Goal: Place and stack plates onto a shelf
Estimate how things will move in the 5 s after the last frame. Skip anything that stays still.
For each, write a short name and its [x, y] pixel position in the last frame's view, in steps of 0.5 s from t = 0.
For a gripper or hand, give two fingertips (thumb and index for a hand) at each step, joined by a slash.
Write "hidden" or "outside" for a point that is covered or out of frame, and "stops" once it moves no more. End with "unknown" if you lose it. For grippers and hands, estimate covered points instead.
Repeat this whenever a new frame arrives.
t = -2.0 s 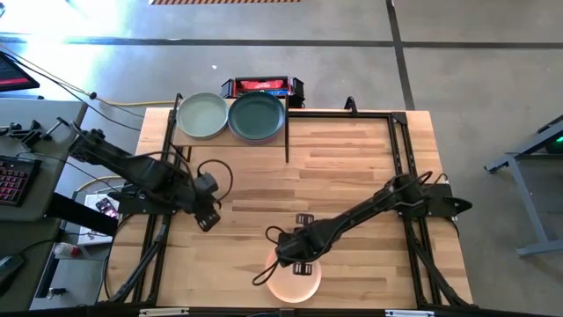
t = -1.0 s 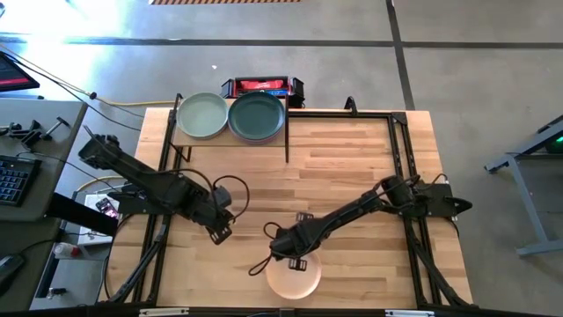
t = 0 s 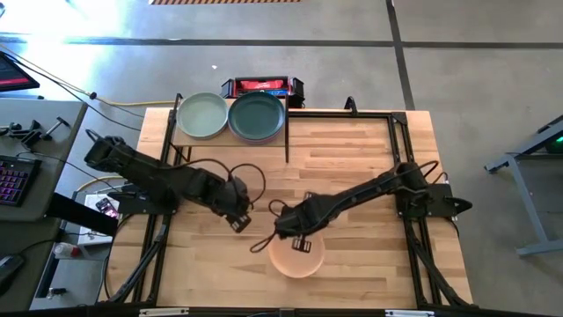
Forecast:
pale pink plate: [296, 251] [292, 225] [290, 210] [289, 205] [288, 201] [287, 197] [282, 193] [269, 177] [245, 139] [212, 96] [201, 89]
robot's left gripper: [235, 210]/[239, 215] [253, 197]/[257, 201] [261, 188]/[265, 191] [261, 182]/[266, 186] [264, 179]/[268, 183] [266, 181]/[266, 181] [265, 178]/[265, 178] [248, 168]/[248, 169] [221, 137]/[222, 137] [183, 97]/[183, 97] [175, 92]/[175, 92]
robot's right gripper: [303, 223]/[303, 223] [302, 202]/[302, 202] [303, 185]/[303, 185] [301, 175]/[301, 175] [300, 171]/[300, 171] [300, 173]/[300, 173] [299, 168]/[300, 166] [301, 164]/[304, 156] stops

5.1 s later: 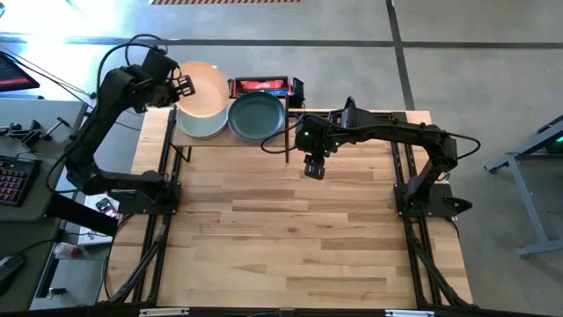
pale pink plate: [200, 90] [199, 105] [200, 107] [201, 108] [201, 114] stops
robot's left gripper: [174, 96]/[174, 96] [172, 110]/[172, 110] [174, 112]/[175, 112] [176, 112]/[176, 112] [174, 115]/[179, 114] [183, 126]/[188, 125] [184, 134]/[188, 134] [188, 137]/[192, 137] [204, 148]/[206, 150] [215, 168]/[215, 172] [228, 175]/[228, 178]
robot's right gripper: [305, 162]/[307, 153] [306, 162]/[308, 154] [306, 162]/[308, 154] [306, 162]/[308, 154] [306, 162]/[308, 154] [307, 163]/[308, 154] [307, 163]/[309, 155] [315, 169]/[316, 161] [297, 176]/[299, 167] [301, 175]/[305, 167] [323, 174]/[326, 167]

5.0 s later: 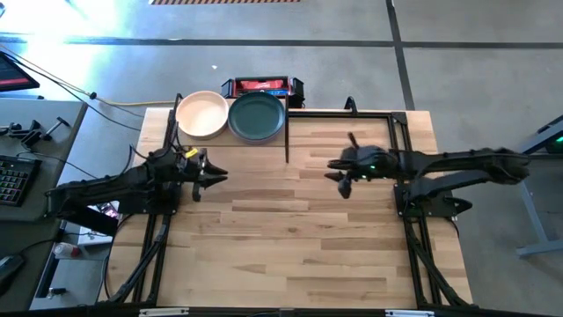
human hand: outside outside outside outside outside outside outside outside [0, 285]/[7, 278] [0, 267]/[9, 256] [0, 267]/[12, 259]
robot's right gripper: [323, 174]/[326, 167] [340, 180]/[342, 173] [344, 182]/[345, 175] [344, 184]/[346, 177] [345, 184]/[346, 177] [351, 176]/[352, 169] stops

